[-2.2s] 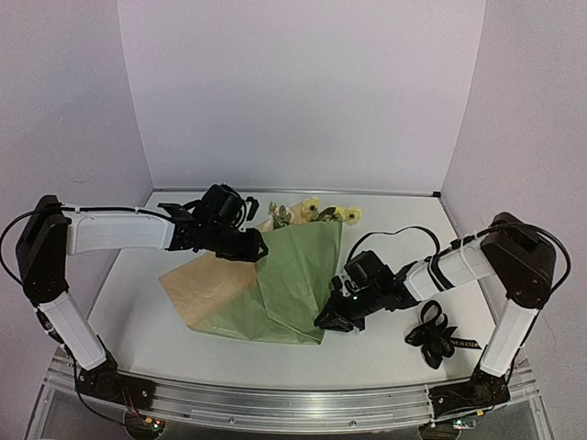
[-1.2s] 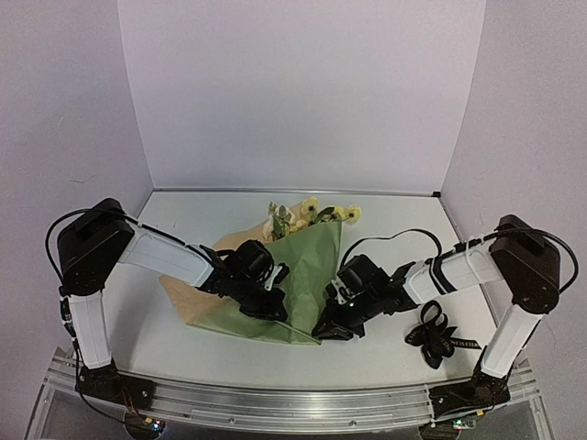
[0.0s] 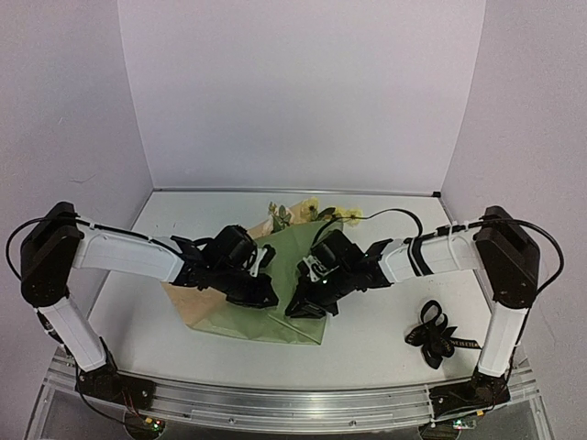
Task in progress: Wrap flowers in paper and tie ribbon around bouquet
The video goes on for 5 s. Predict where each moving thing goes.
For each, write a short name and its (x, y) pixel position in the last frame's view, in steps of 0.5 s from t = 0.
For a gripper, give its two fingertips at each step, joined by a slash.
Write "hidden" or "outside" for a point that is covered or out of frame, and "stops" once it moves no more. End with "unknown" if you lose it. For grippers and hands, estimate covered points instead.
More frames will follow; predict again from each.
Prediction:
green and tan wrapping paper: (262, 279) (262, 279) (262, 278) (262, 277) (260, 275) (261, 272) (263, 269) (264, 267) stops
left gripper: (278, 303)/(275, 300) (221, 328)/(212, 333) (213, 323)/(200, 335) (211, 319)/(201, 330) (202, 319)/(199, 321) (208, 315)/(205, 318) (215, 310)/(211, 314) (219, 307)/(216, 312) (210, 315)/(207, 318) (211, 312)/(208, 314) (211, 310)/(208, 313)
right gripper: (285, 313)/(292, 317) (282, 324)/(288, 328) (279, 325)/(284, 329) (277, 324)/(282, 327) (270, 320)/(276, 323) (268, 322)/(274, 324) (265, 323)/(271, 326) (263, 325)/(269, 328) (259, 329)/(266, 331) (258, 332)/(265, 334) (254, 325)/(260, 327)

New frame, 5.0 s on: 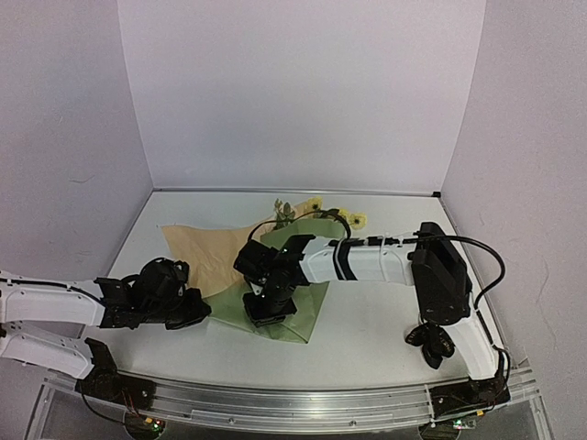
green and tan wrapping paper: (264, 265) (264, 263) (271, 262) (281, 262) (291, 261) (301, 260) (298, 261) (295, 261) (296, 261) (297, 263) (299, 269)
left gripper: (211, 310)/(208, 313) (214, 305)/(212, 307) (234, 295)/(233, 293) (256, 296)/(255, 292) (279, 302)/(278, 298) (301, 308)/(300, 304) (313, 317)/(312, 313) (317, 315)/(316, 311) (318, 319)/(317, 315) (317, 322)/(316, 319) (310, 325)/(310, 321)
right gripper: (254, 324)/(260, 326) (251, 327)/(257, 329) (286, 311)/(293, 314) (305, 305)/(312, 308) (317, 304)/(324, 308) (328, 302)/(335, 306) (330, 292)/(337, 296) (309, 248)/(327, 256) (287, 218)/(306, 228) (287, 236)/(302, 243) (306, 253)/(311, 255)

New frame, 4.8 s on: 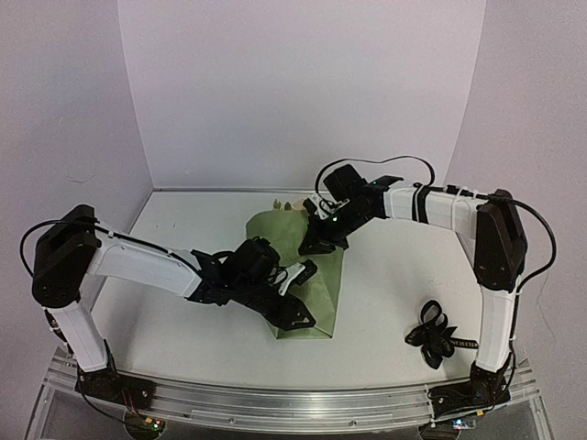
left gripper: (315, 325)/(314, 322) (302, 323)/(302, 319) (291, 310)/(291, 305) (302, 314)/(303, 310) (309, 317)/(309, 313) (310, 318)/(310, 314) (306, 321)/(306, 317) (297, 327)/(298, 323) (291, 333)/(292, 329) (290, 332)/(291, 329) (287, 328)/(288, 325)
right gripper: (299, 252)/(305, 254) (319, 255)/(324, 256) (314, 240)/(320, 243) (324, 243)/(334, 248) (328, 260)/(342, 267) (335, 285)/(344, 290) (338, 304)/(343, 307) (331, 311)/(337, 314) (328, 309)/(334, 312) (333, 306)/(342, 309) (323, 312)/(331, 316)

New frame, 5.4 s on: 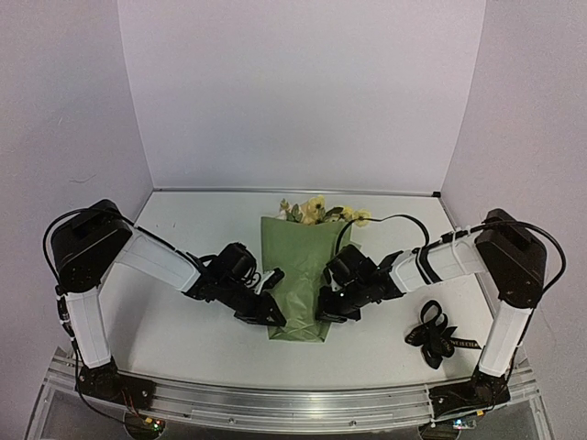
left gripper: (284, 325)/(285, 322) (280, 302)/(281, 298) (274, 269)/(275, 265) (268, 237)/(269, 232) (270, 242)/(273, 236) (272, 249)/(277, 243) (289, 280)/(295, 275) (276, 305)/(280, 300) (279, 327)/(282, 322) (282, 321)/(286, 316) (283, 310)/(289, 306)
right gripper: (316, 317)/(322, 321) (316, 317)/(322, 321) (315, 317)/(321, 321) (315, 317)/(321, 321) (318, 308)/(326, 311) (322, 297)/(331, 301) (331, 296)/(341, 301) (331, 295)/(342, 299) (332, 295)/(343, 300) (360, 302)/(375, 307) (393, 311)/(412, 316)

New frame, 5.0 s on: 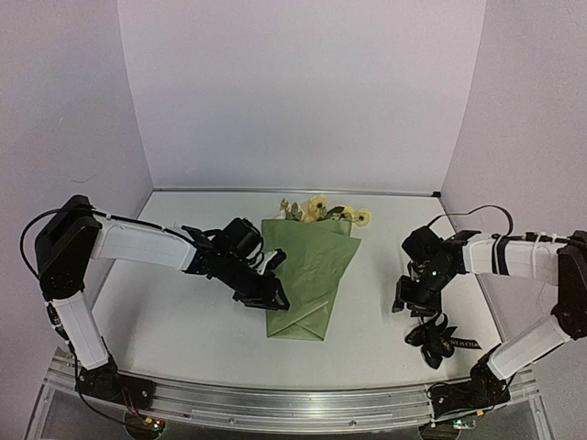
black printed ribbon: (437, 337) (437, 338) (437, 338) (437, 338) (435, 337) (431, 332) (427, 328) (414, 321) (402, 313) (390, 306) (388, 293)
left gripper: (283, 310)/(289, 306) (304, 312)/(311, 309) (319, 309)/(325, 306) (328, 307)/(334, 304) (333, 306)/(340, 303) (328, 293)/(334, 290) (322, 280)/(328, 277) (342, 288)/(350, 283) (361, 296)/(371, 290) (381, 304)/(392, 297) (378, 294)/(385, 288)
right gripper: (393, 311)/(412, 316) (401, 313)/(419, 319) (406, 313)/(424, 318) (409, 312)/(425, 318) (411, 309)/(424, 316) (408, 297)/(417, 303) (405, 286)/(410, 290) (397, 266)/(402, 270) (389, 246)/(394, 251) (381, 226)/(386, 231) (384, 206)/(388, 211)

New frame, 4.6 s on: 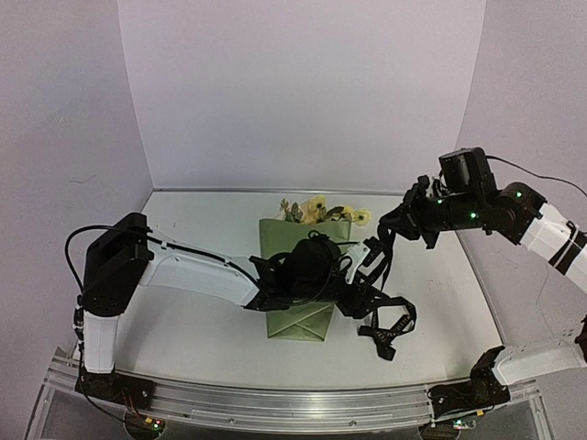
black printed ribbon: (388, 304) (388, 290) (380, 243) (324, 274) (287, 297) (285, 297) (288, 293) (297, 284) (298, 302) (298, 324) (294, 330)
left gripper: (385, 305)/(396, 298) (377, 291)/(382, 285) (316, 188)/(321, 181) (239, 225)/(244, 220) (189, 254)/(194, 252) (182, 254)/(188, 252) (175, 250)/(180, 247) (154, 240)/(160, 236) (155, 264)/(160, 261) (158, 293)/(164, 290) (176, 280)/(179, 267)
right gripper: (380, 222)/(384, 227) (385, 202)/(389, 207) (425, 165)/(429, 170) (390, 250)/(397, 255) (368, 307)/(376, 311) (372, 302)/(380, 305) (381, 289)/(389, 293) (413, 267)/(420, 271) (427, 283)/(435, 285) (439, 304)/(446, 305) (411, 301)/(433, 302)

